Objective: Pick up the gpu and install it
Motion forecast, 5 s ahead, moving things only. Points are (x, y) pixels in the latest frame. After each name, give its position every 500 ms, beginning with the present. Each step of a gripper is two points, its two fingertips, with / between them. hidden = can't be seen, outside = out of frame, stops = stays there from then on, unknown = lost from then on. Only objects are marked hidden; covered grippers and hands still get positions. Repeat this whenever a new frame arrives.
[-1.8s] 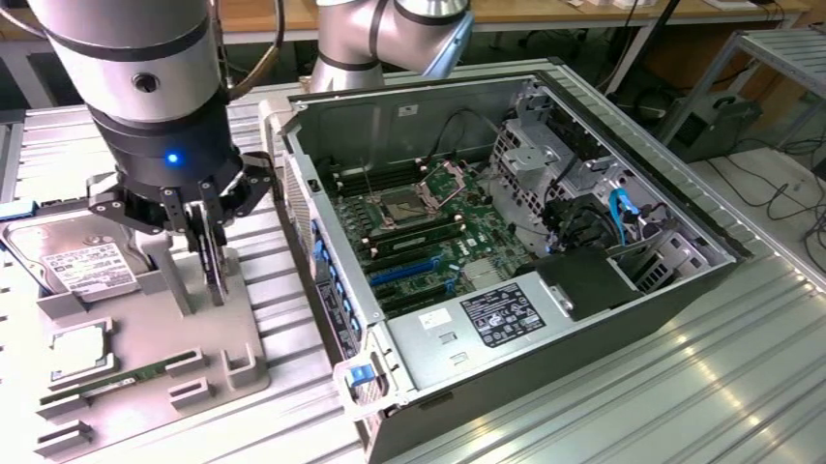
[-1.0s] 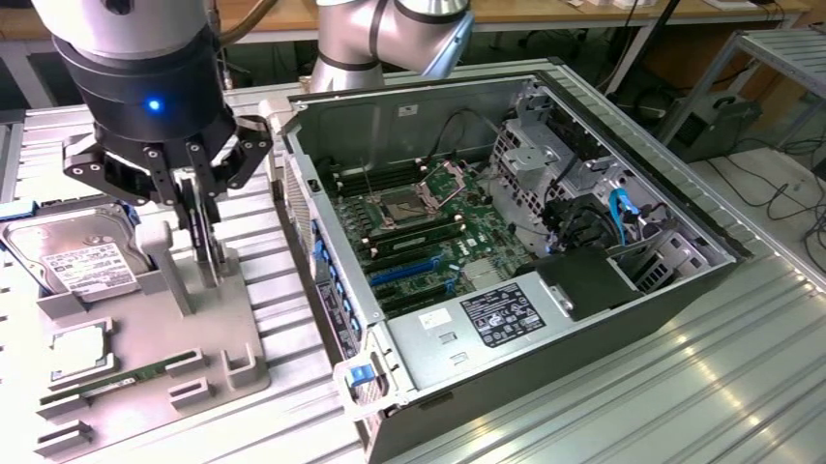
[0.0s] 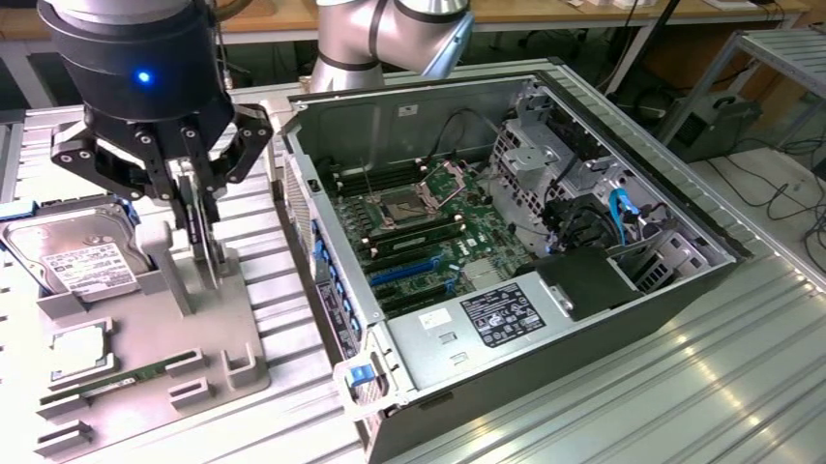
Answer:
graphics card with fan: (201, 224) (198, 212) (196, 202) (195, 196) (194, 189) (193, 183) (195, 177) (206, 173) (221, 169) (238, 166) (253, 162)
gripper: (210, 215)/(188, 219) (209, 213)/(186, 217) (205, 198)/(181, 203) (201, 185)/(176, 189) (197, 173)/(171, 177) (197, 172)/(171, 176) (207, 171)/(181, 175) (218, 169)/(193, 173) (232, 167)/(208, 171) (248, 164)/(225, 168) (262, 162)/(239, 165)

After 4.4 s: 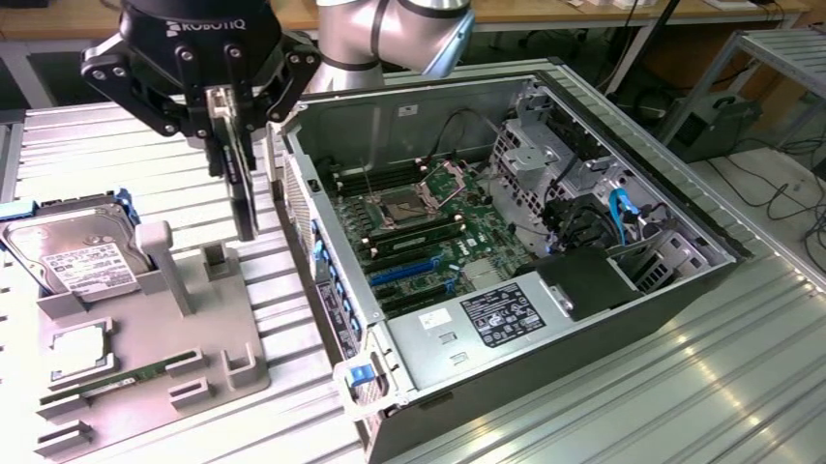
graphics card with fan: (235, 166) (250, 163) (264, 159) (274, 157) (284, 155) (295, 153) (306, 151) (315, 150) (324, 149) (332, 148) (340, 147)
gripper: (246, 165)/(222, 168) (259, 162)/(236, 166) (271, 160)/(249, 164) (280, 159)/(257, 162) (290, 157)/(268, 160) (300, 155)/(278, 159) (310, 153)/(289, 157) (318, 152)/(298, 155) (327, 151)/(306, 154) (333, 150)/(313, 153) (341, 148)/(321, 151)

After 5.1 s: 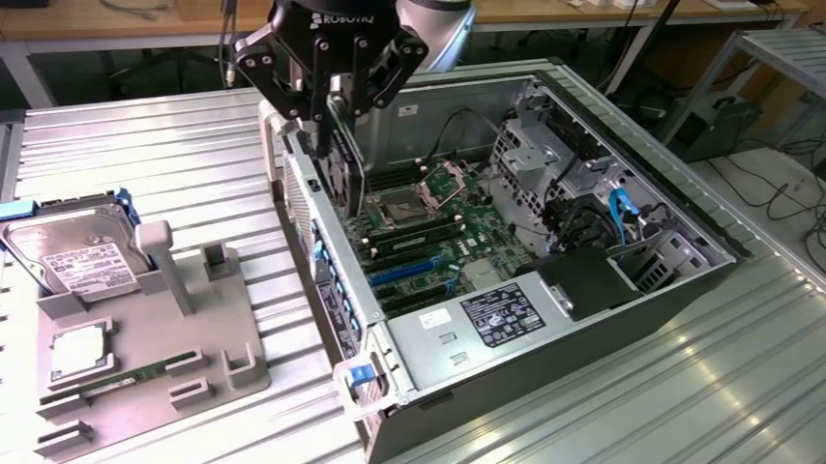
graphics card with fan: (342, 147) (351, 146) (360, 145) (368, 143) (377, 142) (386, 141) (394, 139) (403, 138) (411, 137) (419, 135) (426, 134)
gripper: (342, 148)/(322, 151) (349, 147)/(329, 150) (357, 145)/(337, 148) (366, 144)/(346, 147) (376, 142)/(357, 145) (388, 140)/(369, 143) (396, 139)/(378, 141) (406, 137)/(388, 140) (414, 135)/(397, 138) (421, 134)/(404, 137) (428, 133)/(410, 136)

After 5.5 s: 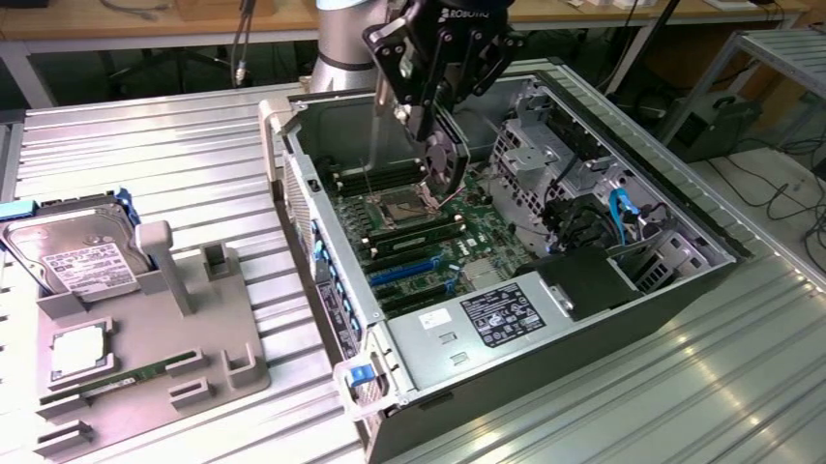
graphics card with fan: (432, 133) (439, 132) (446, 131) (454, 130) (462, 128) (473, 126) (483, 125) (493, 123) (501, 122) stops
gripper: (436, 132)/(419, 134) (442, 131)/(426, 133) (448, 130)/(432, 132) (454, 129)/(438, 131) (463, 127)/(447, 130) (473, 125)/(457, 128) (485, 124)/(470, 126) (498, 125)/(484, 127) (510, 125)/(496, 128) stops

